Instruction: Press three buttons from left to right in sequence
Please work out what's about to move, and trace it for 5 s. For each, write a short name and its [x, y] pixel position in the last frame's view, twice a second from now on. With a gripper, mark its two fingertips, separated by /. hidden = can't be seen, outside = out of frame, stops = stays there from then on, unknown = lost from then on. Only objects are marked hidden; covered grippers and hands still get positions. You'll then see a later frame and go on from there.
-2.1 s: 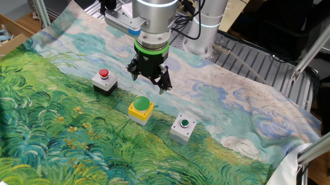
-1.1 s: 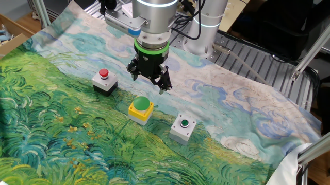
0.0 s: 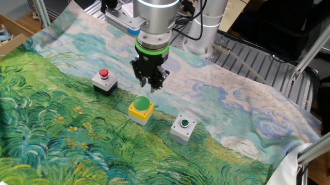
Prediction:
gripper: [155, 91]/[142, 83] [149, 88]/[148, 87] [148, 87]/[148, 87] [148, 87]/[148, 87] [148, 87]/[148, 87] [143, 81]/[143, 81] [137, 76]/[137, 76] [137, 75]/[137, 75] [137, 74]/[137, 74] [137, 74]/[137, 74] [141, 74]/[141, 74]

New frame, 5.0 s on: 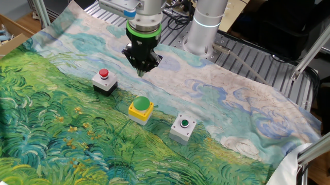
gripper: [141, 74]/[141, 74] [141, 74]/[141, 74] [144, 74]/[144, 74] [144, 74]/[144, 74] [144, 74]/[144, 74] [144, 74]/[144, 74] [144, 74]/[144, 74] [144, 74]/[144, 74] [144, 75]/[144, 75] [139, 72]/[139, 72] [115, 64]/[115, 64]

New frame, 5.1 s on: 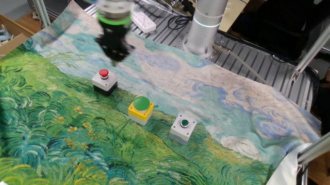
gripper: [112, 64]/[112, 64] [109, 58]/[109, 58] [108, 58]/[108, 58] [103, 54]/[103, 54] [94, 53]/[94, 53] [95, 54]/[95, 54] [98, 52]/[98, 52] stops

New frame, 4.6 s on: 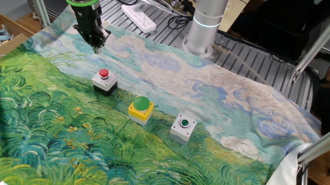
gripper: [98, 52]/[98, 52] [98, 52]/[98, 52] [97, 53]/[97, 53] [98, 52]/[98, 52] [99, 51]/[99, 51] [98, 52]/[98, 52] [101, 57]/[101, 57] [106, 62]/[106, 62] [106, 65]/[106, 65] [105, 71]/[105, 71] [108, 68]/[108, 68]

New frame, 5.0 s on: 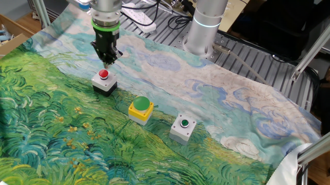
gripper: [109, 68]/[109, 68] [105, 58]/[105, 58] [100, 50]/[100, 50] [101, 50]/[101, 50] [101, 50]/[101, 50] [101, 50]/[101, 50] [101, 53]/[101, 53] stops

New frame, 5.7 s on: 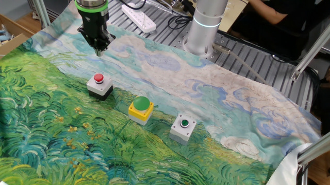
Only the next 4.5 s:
gripper: [100, 55]/[100, 55] [100, 55]/[100, 55] [100, 55]/[100, 55] [100, 55]/[100, 55] [100, 55]/[100, 55] [100, 55]/[100, 55] [101, 55]/[101, 55] [116, 54]/[116, 54] [128, 58]/[128, 58] [141, 61]/[141, 61]

